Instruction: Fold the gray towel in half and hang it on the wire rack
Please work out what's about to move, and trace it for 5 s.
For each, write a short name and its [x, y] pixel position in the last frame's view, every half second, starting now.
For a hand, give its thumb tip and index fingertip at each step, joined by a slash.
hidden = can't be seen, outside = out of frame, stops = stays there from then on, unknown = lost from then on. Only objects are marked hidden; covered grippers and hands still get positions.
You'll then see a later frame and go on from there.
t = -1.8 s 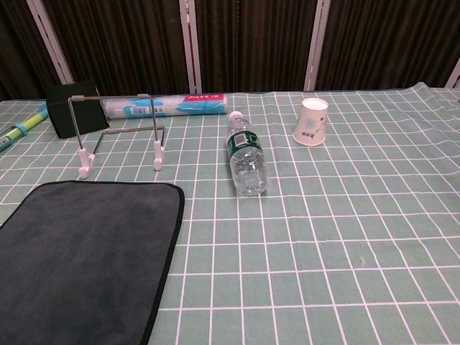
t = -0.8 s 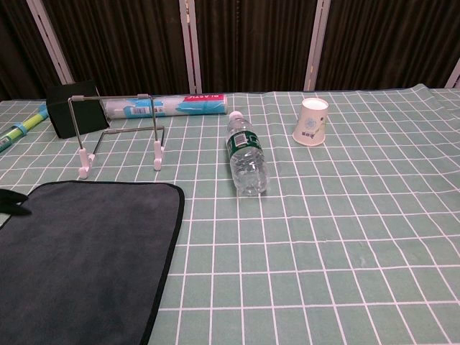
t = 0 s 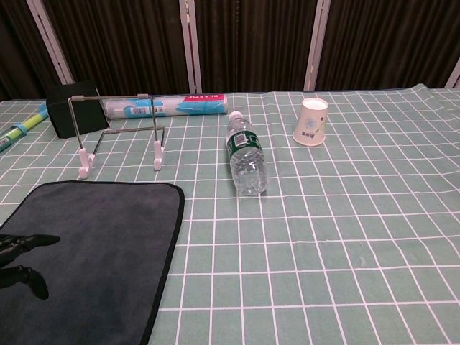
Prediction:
gray and blue towel: [72, 259] [72, 259] [72, 259] [72, 259] [72, 259] [72, 259] [73, 261] [80, 252] [83, 234] [84, 228] [85, 222]
five-fingered robot hand: [0, 344]/[45, 298] [7, 344]/[54, 305] [6, 344]/[50, 308] [7, 344]/[49, 311] [9, 344]/[48, 311] [9, 344]/[41, 318] [14, 335]/[27, 319] [47, 265]/[57, 255] [74, 213]/[86, 203] [87, 204]/[98, 193] [98, 195]/[107, 184]

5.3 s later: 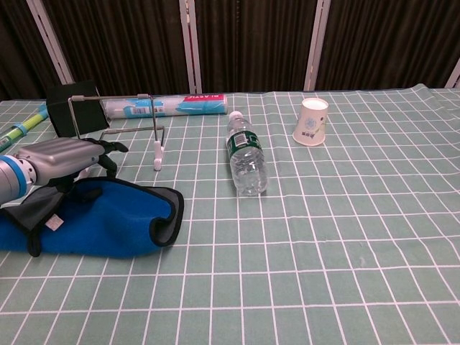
five-fingered robot hand: [101, 190]/[110, 180] [104, 192]/[114, 181] [97, 205]/[134, 152] [109, 208]/[147, 170] [146, 204]/[170, 184] [155, 205]/[172, 192] [158, 208]/[170, 197] [158, 206]/[164, 200] [156, 198]/[159, 193] [154, 195]/[161, 183] [144, 193]/[174, 149]

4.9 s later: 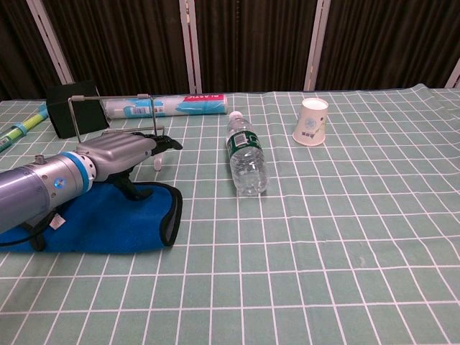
five-fingered robot hand: [152, 191]/[180, 148] [111, 200]/[152, 151] [33, 216]/[69, 189] [17, 226]/[53, 200] [19, 221]/[46, 203] [13, 205]/[26, 198] [24, 183]/[34, 140] [19, 175]/[44, 146] [38, 187]/[56, 169] [46, 193]/[60, 182] [47, 195]/[57, 185]

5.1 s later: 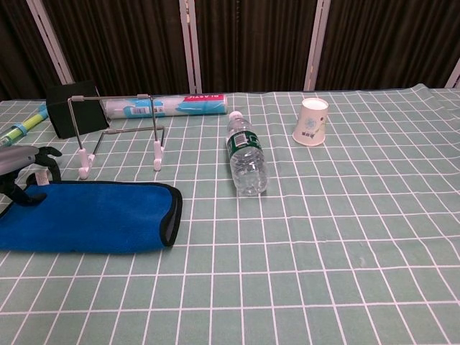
gray and blue towel: [84, 216] [84, 216] [83, 218] [82, 218] [82, 210] [85, 191] [77, 165] [70, 130] [94, 105] [106, 103] [106, 109]
five-fingered robot hand: [47, 195]/[57, 185] [45, 193]/[53, 183] [43, 193]/[46, 186] [41, 195]/[44, 187] [37, 175]/[41, 168] [32, 137]/[36, 130] [23, 94]/[27, 87] [23, 48]/[27, 41] [51, 17]/[55, 10] [75, 14]/[79, 8] [94, 29]/[99, 23]

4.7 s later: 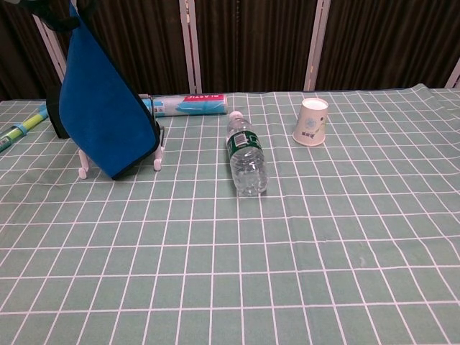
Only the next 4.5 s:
gray and blue towel: [105, 106] [107, 111] [105, 122] [103, 123] [106, 106] [107, 109] [107, 120] [106, 128] stops
five-fingered robot hand: [79, 22]/[84, 16] [103, 34]/[109, 28] [117, 61]/[123, 55] [110, 59]/[115, 53] [108, 31]/[112, 25] [121, 43]/[125, 36] [129, 65]/[137, 36] [107, 71]/[122, 10] [68, 60]/[83, 0] outside

